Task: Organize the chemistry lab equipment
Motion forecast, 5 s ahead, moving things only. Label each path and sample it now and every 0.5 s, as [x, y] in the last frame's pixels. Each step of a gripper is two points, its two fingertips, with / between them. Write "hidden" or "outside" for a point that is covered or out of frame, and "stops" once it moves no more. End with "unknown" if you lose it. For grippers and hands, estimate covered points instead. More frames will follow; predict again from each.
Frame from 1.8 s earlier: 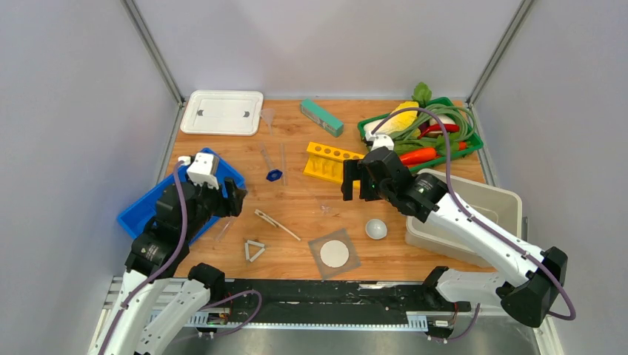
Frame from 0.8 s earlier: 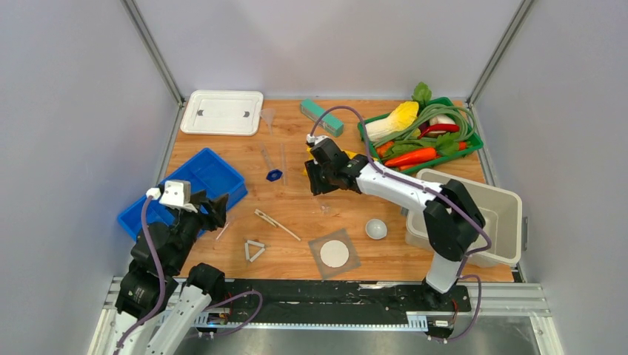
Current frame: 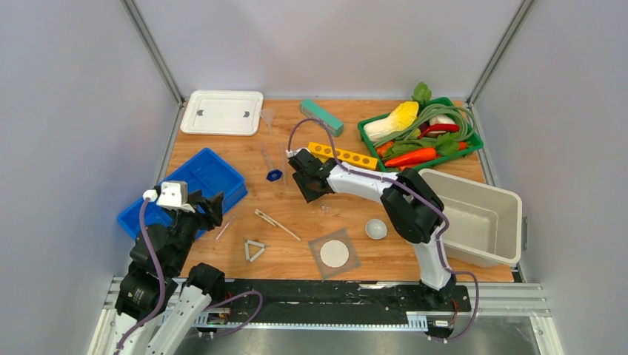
clear long-stemmed glass funnel: [320, 199] [321, 201] [308, 200] [297, 200] [291, 201] [285, 202] [254, 187] [223, 172] [220, 175] [221, 180] [222, 182]
robot's left gripper: [202, 189]/[222, 191] [212, 194]/[228, 194] [242, 195]/[255, 192] [270, 183]/[280, 178] [278, 184]/[283, 181] [279, 183]/[279, 183] [220, 156]/[220, 156] [206, 155]/[206, 155] [205, 159]/[205, 159] [208, 165]/[208, 165] [210, 171]/[212, 169]
robot's right gripper: [310, 196]/[317, 193] [317, 198]/[318, 198] [306, 196]/[307, 196] [290, 198]/[291, 198] [285, 197]/[286, 196] [282, 199]/[290, 198] [297, 204]/[318, 196] [312, 213]/[332, 203] stops

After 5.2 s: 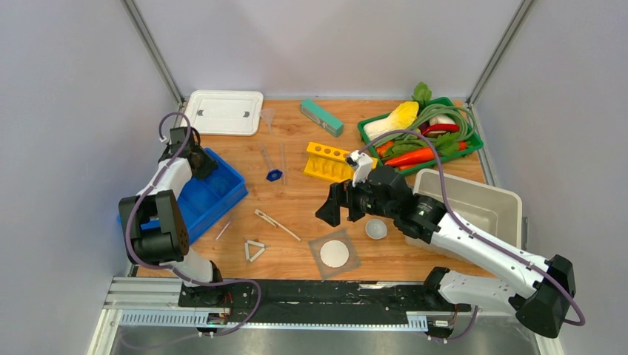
wooden test tube clamp: [277, 225] [277, 225] [277, 225] [277, 225] [279, 225] [288, 225] [306, 216] [371, 176] [437, 194] [446, 216] [443, 219]
robot's left gripper: [210, 173]/[215, 168] [208, 152]/[216, 146] [240, 201]/[252, 197] [233, 199]/[246, 195] [211, 200]/[226, 196] [202, 201]/[218, 195] [204, 200]/[219, 195] stops
robot's right gripper: [317, 213]/[338, 203] [317, 213]/[339, 205] [312, 226]/[323, 222] [289, 228]/[298, 223] [272, 221]/[282, 216] [273, 220]/[278, 217] [295, 211]/[298, 209] [381, 157]/[384, 158] [447, 186]/[449, 189] [457, 211]/[459, 214] [454, 203]/[459, 213]

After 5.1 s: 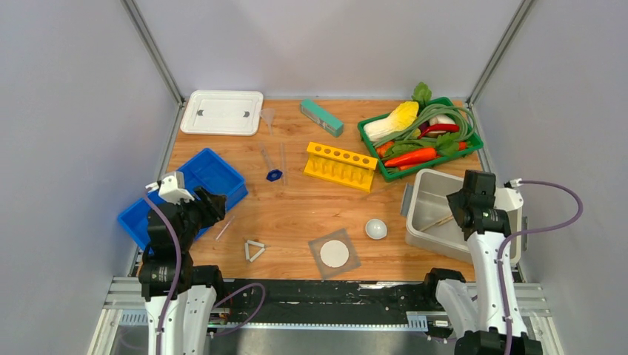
small white evaporating dish: [376, 228] [376, 228] [376, 228] [376, 228] hidden [376, 228] [376, 228] [376, 227] hidden hidden [438, 229]
robot's left gripper: [209, 200]/[224, 195] [217, 202]/[231, 197] [218, 206]/[231, 200] [207, 207]/[221, 202] [256, 222]/[264, 221] [264, 225]/[273, 224] [261, 222]/[270, 221] [245, 208]/[257, 208] [232, 207]/[247, 209] stops
robot's right gripper: [455, 200]/[460, 210] [413, 169]/[424, 175] [321, 199]/[333, 196] [298, 221]/[319, 213] [333, 245]/[359, 237] [351, 225]/[369, 221] [360, 226]/[373, 223] [371, 223]/[371, 223] [377, 185]/[377, 185] [443, 197]/[443, 197] [440, 210]/[441, 211]

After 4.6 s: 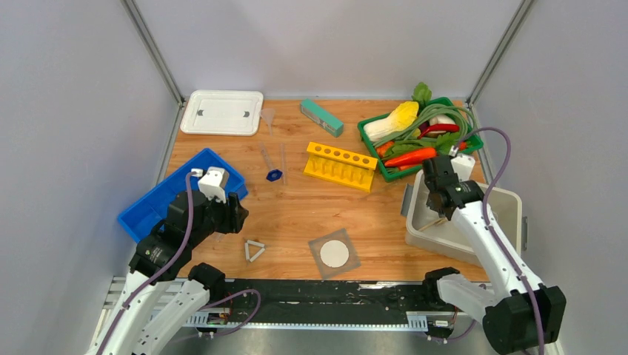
wire gauze square with white centre: [335, 254] [335, 254] [335, 254] [335, 254] [335, 254] [334, 254] [332, 255] [328, 256] [325, 257] stops
robot's left gripper: [232, 208]/[247, 211] [231, 208]/[247, 211] [231, 208]/[247, 212] [240, 210]/[255, 213] [267, 228]/[277, 228] [282, 236]/[288, 236] [293, 241]/[296, 241] [296, 249]/[296, 249] stops
robot's right gripper: [444, 205]/[444, 205] [436, 211]/[440, 214] [427, 184]/[446, 193] [351, 205]/[374, 201] [335, 242]/[358, 236] [332, 248]/[356, 242] [325, 249]/[349, 245] [324, 247]/[346, 247] [320, 242]/[340, 244] [330, 241]/[337, 243] [334, 243]/[335, 243]

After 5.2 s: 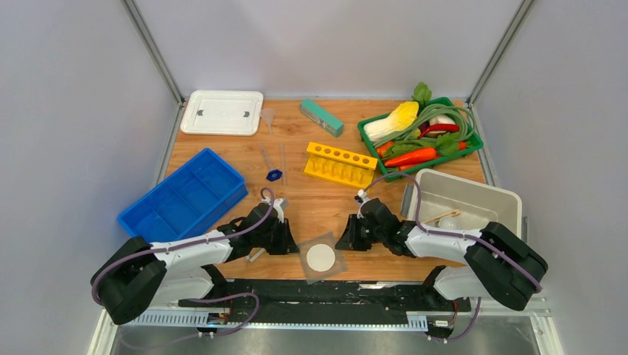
wire gauze square with white centre: [321, 258] [320, 258] [328, 241] [348, 194] [403, 166] hidden [430, 219] [430, 223] [430, 223] [430, 223] hidden
white clay triangle: [253, 250] [253, 250] [253, 250] [253, 250] [253, 250] [253, 250] [253, 250] [253, 250] [254, 250] [267, 248] [295, 238]
robot's left gripper: [297, 250]/[298, 250] [297, 250]/[298, 250] [292, 249]/[294, 249] [266, 209]/[281, 212] [243, 223]/[261, 225] [233, 222]/[250, 222] [231, 225]/[250, 224] [235, 236]/[252, 234] [240, 249]/[252, 247] [262, 247]/[262, 247] [294, 234]/[294, 234]
robot's right gripper: [335, 246]/[337, 247] [333, 247]/[336, 248] [332, 242]/[332, 242] [347, 193]/[347, 193] [444, 180]/[444, 180] [457, 197]/[457, 197] [444, 199]/[457, 202] [414, 189]/[434, 193] [402, 189]/[422, 192] [395, 191]/[415, 193] [339, 221]/[349, 221]

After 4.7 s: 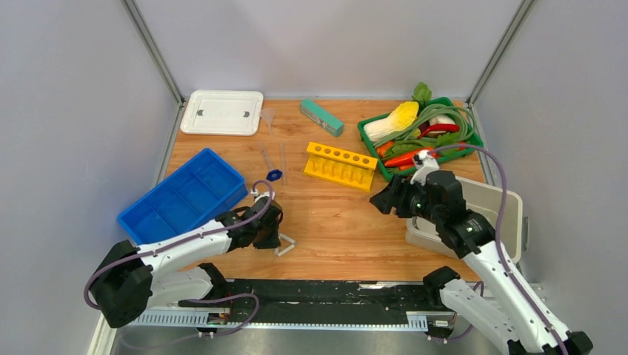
white clay triangle: [284, 244] [305, 232] [304, 234] [324, 215] [380, 190] hidden hidden hidden hidden hidden hidden
robot's left gripper: [278, 243]/[278, 243] [301, 230]/[301, 230] [300, 231]/[300, 231] [290, 231]/[302, 235] [268, 211]/[286, 218] [237, 204]/[258, 212] [228, 202]/[253, 211] [233, 178]/[260, 182] [257, 153]/[273, 151] [262, 155]/[275, 152] [262, 162]/[273, 160]
robot's right gripper: [370, 200]/[385, 201] [319, 230]/[329, 230] [308, 230]/[315, 230] [310, 231]/[311, 231] [385, 184]/[385, 185] [433, 201]/[436, 202] [416, 194]/[440, 206] [386, 194]/[412, 198] [381, 201]/[405, 200] stops

